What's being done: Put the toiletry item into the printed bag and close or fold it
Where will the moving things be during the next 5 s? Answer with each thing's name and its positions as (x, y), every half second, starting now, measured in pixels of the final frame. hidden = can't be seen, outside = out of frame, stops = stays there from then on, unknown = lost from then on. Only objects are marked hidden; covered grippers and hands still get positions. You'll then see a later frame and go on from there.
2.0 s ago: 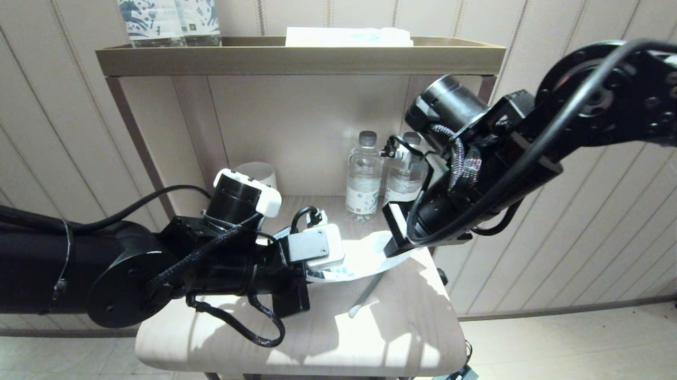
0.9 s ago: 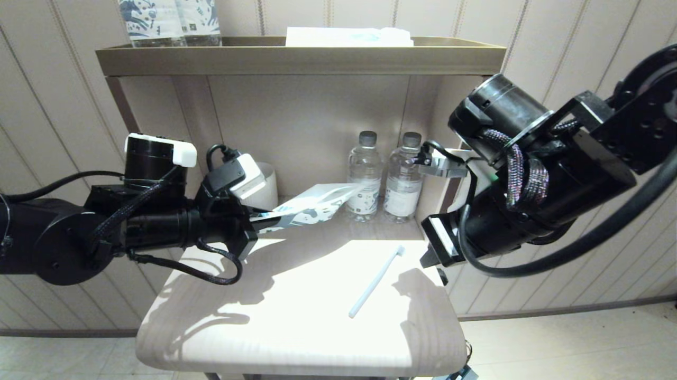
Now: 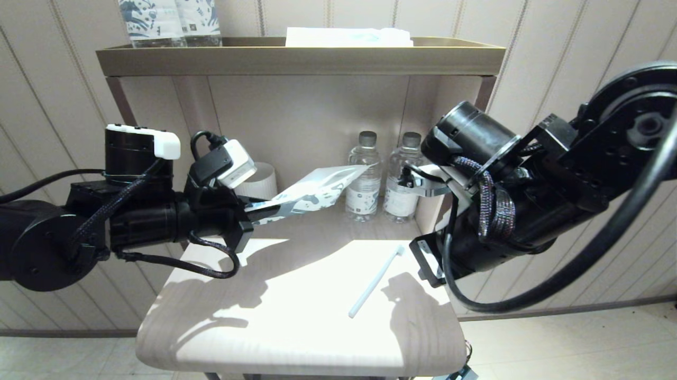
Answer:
white and blue printed bag: (309, 194) (309, 195) (310, 197) (308, 201) (307, 203) (307, 205) (309, 207) (311, 209) (312, 210) (312, 210) (317, 213)
pale toothbrush: (377, 282) (377, 282) (377, 282) (377, 282) (377, 282) (377, 282) (377, 282) (377, 282) (377, 282) (371, 282) (389, 267)
robot's left gripper: (264, 209) (264, 210) (263, 211) (264, 215) (264, 216) (266, 218) (268, 220) stops
robot's right gripper: (433, 270) (435, 273) (431, 271) (407, 269) (389, 274) (375, 285) (373, 284) (373, 285) (374, 285) (375, 284) (386, 268)

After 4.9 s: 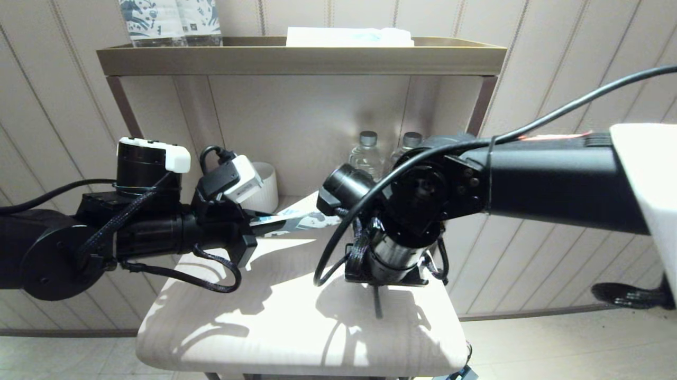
white and blue printed bag: (312, 211) (328, 220) (336, 234) (340, 236) (347, 240) (347, 250) (351, 258) (355, 266) (357, 276) (356, 289) (351, 294)
pale toothbrush: (374, 277) (437, 256) (519, 293) (485, 307) (450, 297) (438, 293) (430, 301) (421, 309) (411, 312) (396, 302) (386, 297)
robot's left gripper: (270, 223) (282, 232) (287, 243) (289, 245) (297, 252) (301, 259) (303, 263) (309, 274) (315, 286) (320, 300) (324, 306)
robot's right gripper: (380, 277) (451, 250) (556, 297) (510, 300) (471, 291) (458, 288) (446, 295) (435, 301) (424, 307) (414, 288) (409, 282)

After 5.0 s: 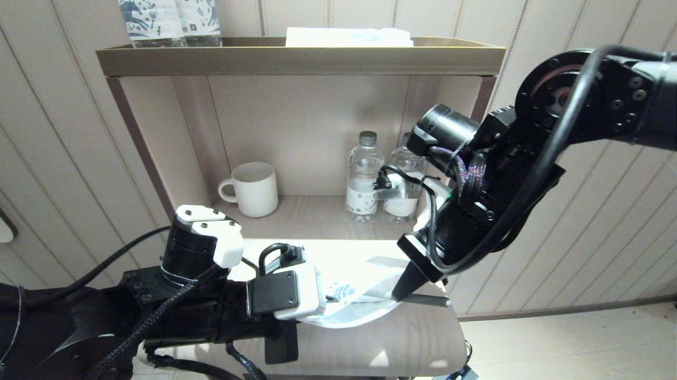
white and blue printed bag: (351, 294) (352, 302) (356, 297) (369, 285) (373, 285) (376, 280) (385, 246) stops
pale toothbrush: (386, 297) (382, 293) (382, 294) (384, 298) hidden hidden (383, 245) stops
robot's left gripper: (324, 306) (322, 320) (326, 315) (336, 295) (337, 298) (338, 288) (345, 249) stops
robot's right gripper: (409, 282) (400, 275) (398, 270) (392, 257) (395, 248) (414, 237) (434, 238) (428, 240) (416, 230) (365, 231) (352, 232)

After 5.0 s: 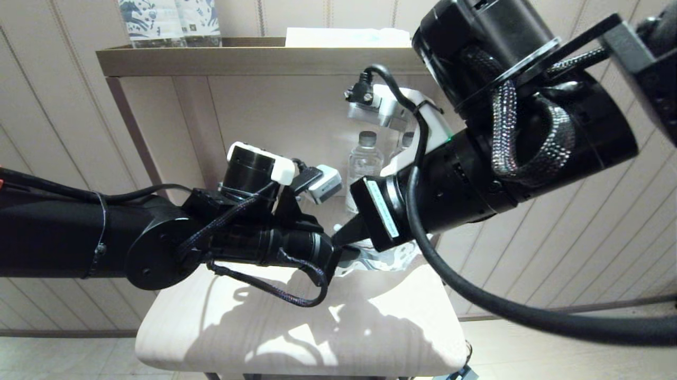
robot's right gripper: (352, 232) (343, 228) (344, 229) (348, 227) (345, 226) (339, 221) (342, 224) (356, 227) (365, 221) (358, 222) (352, 232)

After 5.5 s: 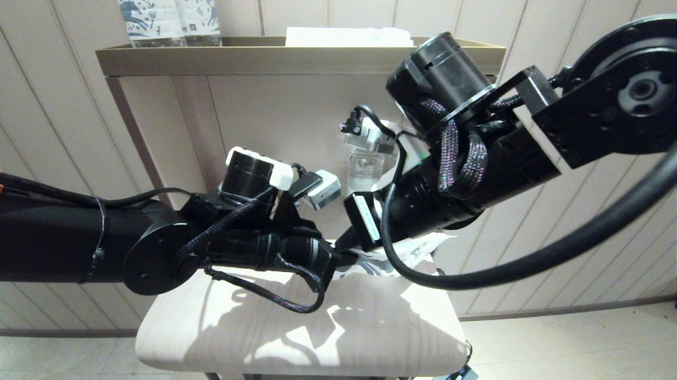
robot's right gripper: (352, 239) (358, 243) (344, 242) (344, 241) (351, 239) (349, 237) (348, 233) (346, 235) (353, 234) (364, 238) (389, 222)

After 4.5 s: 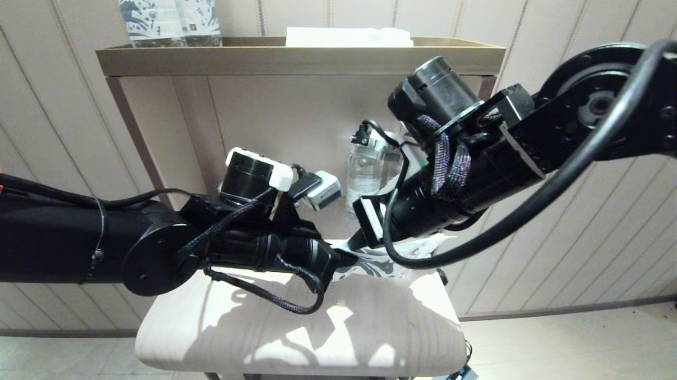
white and blue printed bag: (386, 252) (387, 255) (388, 261) (380, 247) (377, 242) (378, 243) (379, 244) (379, 245) (379, 245) (379, 246) (380, 251)
robot's left gripper: (342, 257) (342, 255) (342, 261) (332, 239) (326, 243) (325, 242) (323, 242) (325, 244) stops
robot's right gripper: (364, 238) (384, 222) (439, 230) (462, 227) (504, 222) (517, 221) (500, 222) (488, 235) (491, 235) (488, 249) (473, 254)

